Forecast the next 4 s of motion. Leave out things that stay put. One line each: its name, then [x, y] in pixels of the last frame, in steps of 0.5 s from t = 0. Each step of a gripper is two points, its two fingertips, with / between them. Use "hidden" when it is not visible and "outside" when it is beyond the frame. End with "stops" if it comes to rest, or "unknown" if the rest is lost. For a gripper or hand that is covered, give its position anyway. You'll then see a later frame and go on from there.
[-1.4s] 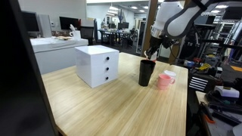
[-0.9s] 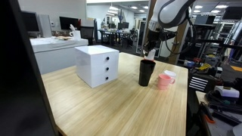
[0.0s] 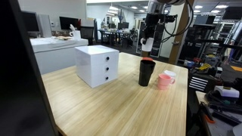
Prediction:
white mug: [147, 45] [138, 46] [135, 52] [133, 58] [131, 63] stops
gripper: [145, 44]/[144, 44] [136, 44]/[135, 44] [129, 54]/[129, 54] [128, 58]/[127, 59] [130, 54]/[126, 57] [143, 40]/[137, 42] [156, 34]/[152, 34] [162, 36]/[160, 36] [162, 36]/[160, 36]

